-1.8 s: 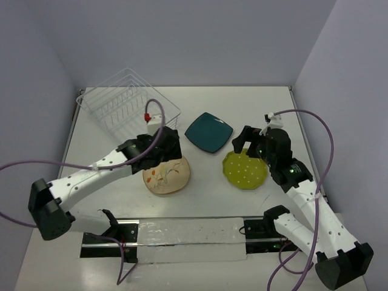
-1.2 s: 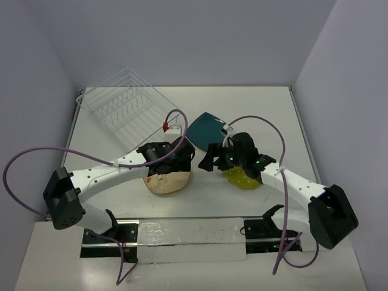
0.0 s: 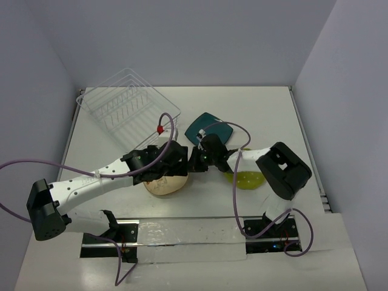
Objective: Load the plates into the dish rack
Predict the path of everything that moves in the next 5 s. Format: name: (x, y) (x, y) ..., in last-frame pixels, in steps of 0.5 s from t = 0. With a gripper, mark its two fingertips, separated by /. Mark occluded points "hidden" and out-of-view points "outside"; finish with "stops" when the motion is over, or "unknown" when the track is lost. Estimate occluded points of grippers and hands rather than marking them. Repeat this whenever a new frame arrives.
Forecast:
beige plate with bird pattern: (165, 173) (174, 170) (182, 171) (187, 170) (189, 167) (178, 129) (145, 71) (126, 67) (129, 75) (129, 81) (130, 87)
robot's left gripper: (163, 166)/(185, 168) (183, 183)/(202, 195) (182, 182)/(199, 193) (197, 183)/(197, 184) (196, 177)/(198, 178) (199, 146)/(201, 147) (143, 66)/(146, 65) (132, 62)/(134, 61) (129, 70)/(131, 69) (131, 80)/(133, 79) (133, 88)/(135, 87)
robot's right gripper: (184, 170)/(184, 170) (193, 168)/(193, 168) (202, 172)/(202, 172) (204, 167)/(205, 167) (192, 144)/(206, 146) (226, 118)/(241, 125) (233, 123)/(249, 130) (229, 122)/(245, 128) (230, 124)/(246, 131) stops

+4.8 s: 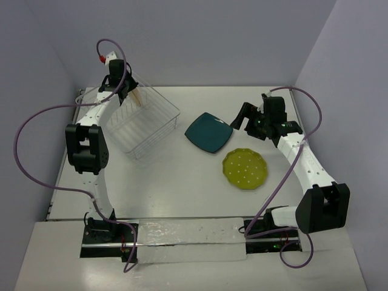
robot's left gripper: (131, 84)/(133, 82) (130, 88)/(137, 84) (130, 88)/(145, 81) (157, 74)/(177, 75) (178, 108)/(196, 115) (184, 110)/(200, 120) (205, 131)/(216, 147) (213, 134)/(223, 150) (212, 138)/(223, 154) (217, 139)/(220, 145) (219, 132)/(221, 134)
robot's right gripper: (231, 125)/(248, 132) (232, 127)/(249, 134) (233, 127)/(250, 135) (231, 135)/(247, 143) (219, 128)/(233, 135) (223, 132)/(226, 133) (224, 132)/(226, 133) (227, 136)/(228, 137) (227, 137)/(228, 138) (229, 137)/(229, 137) (224, 122)/(233, 129)

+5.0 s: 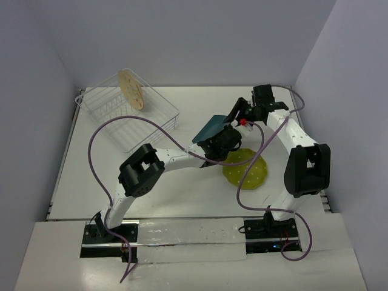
teal square plate: (213, 133) (214, 125) (179, 83) (129, 73) (121, 84) (121, 87) (123, 89) (125, 92) stops
robot's left gripper: (220, 132)/(221, 134) (219, 123)/(221, 124) (193, 81)/(195, 82) (114, 59)/(116, 57) (114, 76)/(116, 74) (116, 78)/(118, 76) (119, 79)/(121, 78) (121, 85)/(123, 84) (123, 89)/(125, 88) (118, 88)/(126, 82) (118, 88)/(125, 82)
robot's right gripper: (224, 122)/(233, 129) (237, 67)/(253, 78) (262, 92)/(278, 106) (266, 105)/(283, 119) (262, 112)/(279, 125) (263, 113)/(280, 126) (262, 115)/(279, 127) (261, 116)/(279, 128) (261, 117)/(279, 129) (262, 118)/(280, 130) (263, 125)/(281, 136)

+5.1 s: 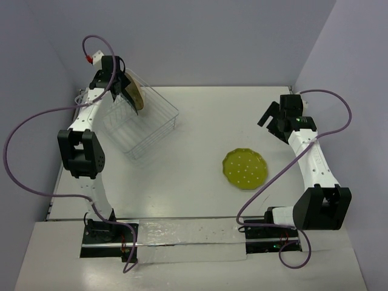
green polka-dot plate: (245, 169) (245, 169) (245, 169) (245, 169) (245, 169) (248, 164) (253, 159) (248, 161) (243, 163) (240, 165) (237, 159)
robot's left gripper: (118, 88)/(125, 82) (125, 100)/(133, 95) (124, 97)/(138, 87) (165, 99)/(185, 97) (200, 124)/(218, 133) (228, 147)/(239, 166) (243, 163)/(246, 185) (251, 171)/(252, 192) (249, 169)/(249, 186) (244, 173)/(244, 177) (243, 168)/(243, 172)
robot's right gripper: (263, 125)/(280, 137) (262, 127)/(280, 138) (261, 131)/(279, 143) (262, 165)/(276, 179) (258, 178)/(263, 183) (262, 176)/(263, 177) (267, 172)/(268, 173) (263, 172)/(264, 173) (259, 175)/(260, 176) (257, 175)/(258, 176) (250, 152)/(263, 164)

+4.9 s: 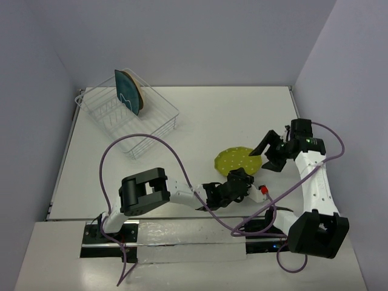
green polka-dot plate: (238, 162) (231, 139) (181, 84) (122, 74) (112, 85) (115, 91) (116, 94) (115, 97) (116, 102) stops
robot's left gripper: (243, 169)/(243, 173) (240, 146)/(243, 150) (188, 71)/(194, 71) (112, 60)/(117, 57) (99, 73)/(103, 69) (108, 81)/(112, 79) (109, 84)/(113, 81) (109, 87)/(113, 85) (111, 93)/(115, 91) (113, 94)/(118, 91) (114, 98)/(126, 91)
robot's right gripper: (250, 155)/(262, 166) (271, 131)/(283, 147) (274, 140)/(286, 157) (255, 138)/(272, 150) (254, 137)/(272, 148) (254, 134)/(271, 145) (255, 136)/(273, 146) (255, 136)/(273, 146) (255, 136)/(273, 146) stops

